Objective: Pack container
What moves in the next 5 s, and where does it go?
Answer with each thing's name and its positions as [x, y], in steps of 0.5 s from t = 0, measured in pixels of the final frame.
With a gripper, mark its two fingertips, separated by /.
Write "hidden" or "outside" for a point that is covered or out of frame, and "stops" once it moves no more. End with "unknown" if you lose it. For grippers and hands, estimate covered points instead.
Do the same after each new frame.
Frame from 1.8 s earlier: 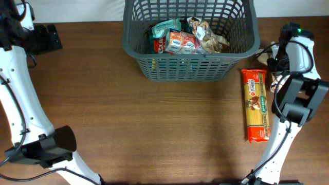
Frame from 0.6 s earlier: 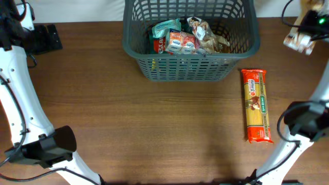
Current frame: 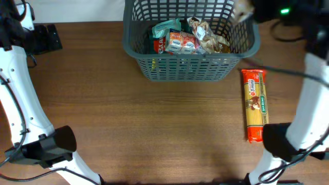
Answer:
beige and brown snack pouch: [246, 5] [216, 7] [176, 18] [170, 34] [187, 45] stops
red and yellow spaghetti pack: [256, 105] [256, 105] [256, 105] [256, 105] [256, 105] [256, 105] [256, 105] [256, 105] [256, 105] [256, 104] [272, 73]
robot's right gripper: outside [212, 7]/[212, 7] [183, 26]/[183, 26] [167, 41]/[174, 36] [177, 26]/[190, 17] [292, 20]/[316, 18] [268, 83]/[298, 86] [247, 105]/[271, 106] [243, 102]/[265, 105] [246, 106]/[259, 108] [257, 100]/[259, 101]

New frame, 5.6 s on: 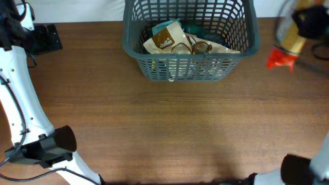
red and yellow spaghetti pack: [296, 28] [212, 18] [189, 20] [189, 25] stops
robot's right gripper: [291, 12]/[294, 12] [203, 11]/[205, 9] [190, 18]/[193, 12] [188, 23]/[190, 14] [188, 9]/outside [283, 10]/outside [300, 54]/outside [297, 51]/outside [298, 53]/outside [290, 88]/outside [256, 121]/[287, 126]

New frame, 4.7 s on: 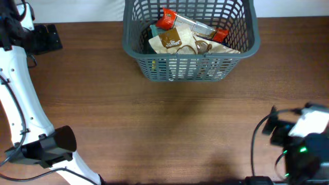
robot's left gripper: [26, 50]/[58, 42] [26, 50]/[58, 42] [26, 50]/[58, 42] [26, 50]/[58, 42] [27, 51]/[59, 42] [40, 84]/[77, 78] [62, 103]/[97, 101] [77, 117]/[107, 115] [83, 119]/[111, 117] stops
robot's right gripper: [271, 110]/[307, 118] [251, 120]/[280, 126] [245, 123]/[273, 128] stops

